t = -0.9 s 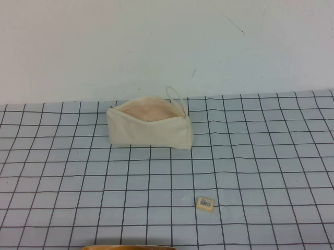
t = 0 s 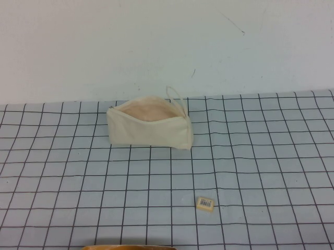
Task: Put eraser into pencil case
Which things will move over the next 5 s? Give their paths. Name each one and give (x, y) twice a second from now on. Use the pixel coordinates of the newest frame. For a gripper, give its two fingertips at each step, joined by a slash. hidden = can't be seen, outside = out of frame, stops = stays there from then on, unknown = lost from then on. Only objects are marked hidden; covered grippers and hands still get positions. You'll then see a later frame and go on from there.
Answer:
robot's right gripper: outside outside outside (307, 188)/(307, 188) (221, 214)/(221, 194) (206, 216)/(209, 196) (203, 210)/(205, 197) (163, 123)/(167, 114) (142, 107)/(151, 96) (151, 46)/(154, 42) (251, 2)/(251, 2)

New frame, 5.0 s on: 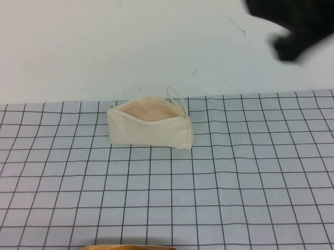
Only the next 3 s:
robot's right gripper: (251, 2)/(251, 2) outside outside outside outside stops

